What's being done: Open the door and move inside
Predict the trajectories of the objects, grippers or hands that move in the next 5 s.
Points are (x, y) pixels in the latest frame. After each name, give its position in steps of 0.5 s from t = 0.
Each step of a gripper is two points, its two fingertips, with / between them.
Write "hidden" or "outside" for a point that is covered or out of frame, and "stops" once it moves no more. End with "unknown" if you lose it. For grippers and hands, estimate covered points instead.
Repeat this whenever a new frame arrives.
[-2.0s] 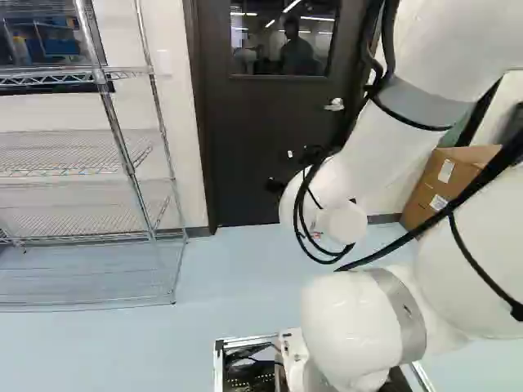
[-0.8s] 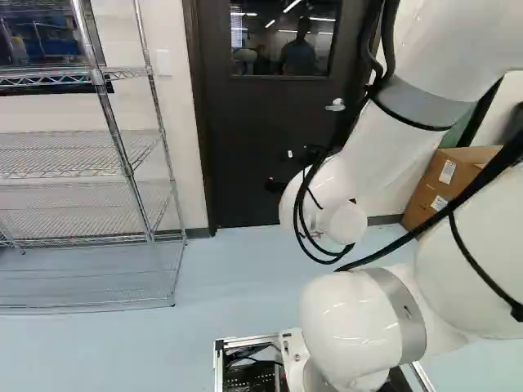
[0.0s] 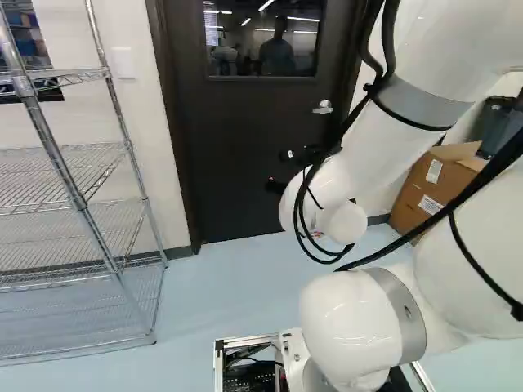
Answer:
dark door with window: (257, 113) (229, 119) (197, 127) (192, 131) (186, 134) stops
robot's right gripper: (271, 178)/(306, 176) (271, 178)/(306, 176) (271, 178)/(306, 176) (271, 178)/(306, 176) (271, 177)/(306, 175) (270, 167)/(306, 165) (272, 155)/(307, 154) (273, 142)/(308, 141) (271, 129)/(306, 126) (269, 117)/(303, 111) (267, 109)/(299, 99)

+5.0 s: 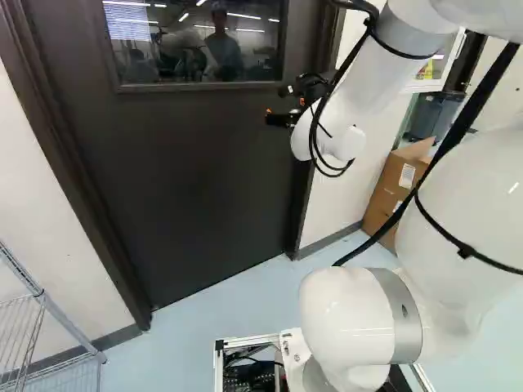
robot's right gripper: (267, 109)/(299, 99) (261, 109)/(291, 97) (259, 110)/(288, 97) (259, 118)/(287, 106) (257, 126)/(284, 115) (257, 135)/(283, 124) (257, 143)/(283, 133) (256, 151)/(282, 141) (256, 156)/(282, 146) (257, 151)/(283, 141) (259, 144)/(286, 134)

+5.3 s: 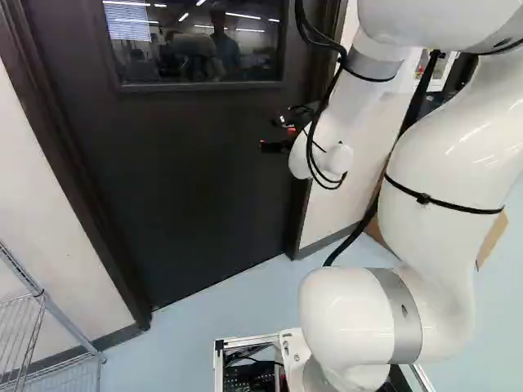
robot's right gripper: (261, 140)/(288, 129) (261, 131)/(289, 120) (262, 121)/(290, 109) (260, 117)/(288, 105) (260, 116)/(287, 104) (260, 117)/(286, 105) (259, 125)/(285, 114) (259, 133)/(285, 123) (259, 141)/(285, 131) (261, 148)/(286, 139) (261, 148)/(286, 139)

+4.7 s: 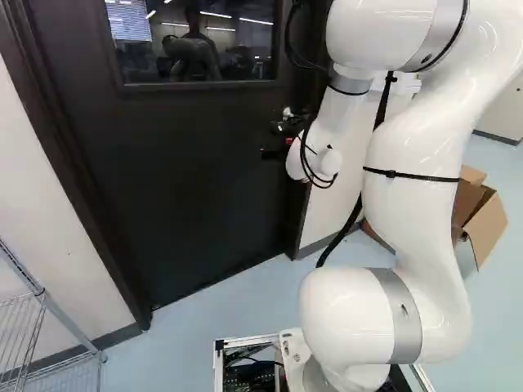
dark door with window: (182, 133) (183, 133) (183, 133) (181, 133) (178, 131) (174, 131) (170, 130) stops
robot's right gripper: (261, 148)/(286, 139) (261, 148)/(286, 139) (259, 146)/(283, 136) (255, 144)/(278, 134) (250, 141)/(273, 132) (245, 138)/(267, 129) (239, 136)/(259, 126) (238, 136)/(258, 126) (239, 138)/(260, 128) (241, 141)/(264, 132) (242, 144)/(266, 136)

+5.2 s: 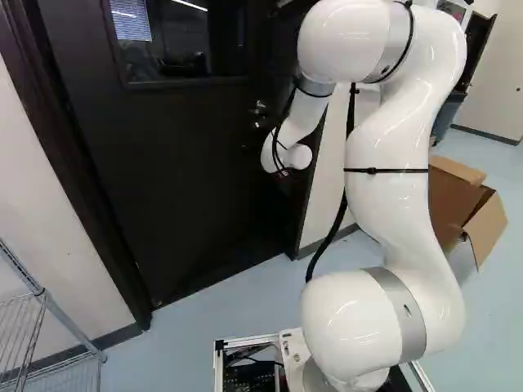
dark door with window: (168, 129) (168, 129) (168, 129) (168, 129) (168, 129) (168, 129) (167, 131) (165, 135) (164, 138) (163, 142) (162, 146)
robot's right gripper: (243, 145)/(267, 137) (246, 149)/(273, 142) (254, 152)/(282, 149) (263, 156)/(293, 155) (270, 160)/(302, 162) stops

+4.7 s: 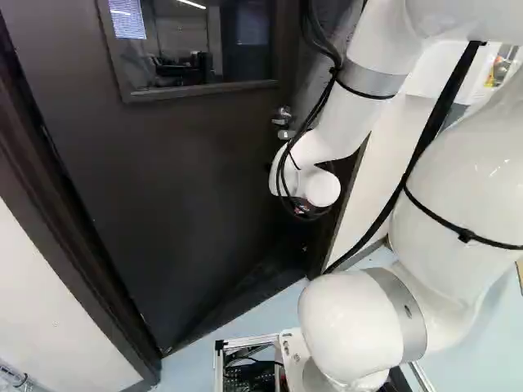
dark door with window: (163, 144) (161, 148) (148, 154) (142, 161) (136, 169) (134, 171) (134, 171) (134, 171) (134, 171) (133, 171) (130, 171)
robot's right gripper: (271, 162)/(304, 164) (271, 162)/(304, 164) (271, 162)/(304, 164) (271, 162)/(304, 164) (271, 162)/(304, 164) (269, 162)/(301, 164) (264, 161)/(297, 163) (260, 161)/(292, 163) (254, 160)/(286, 163) (246, 161)/(278, 163) (237, 161)/(269, 162)

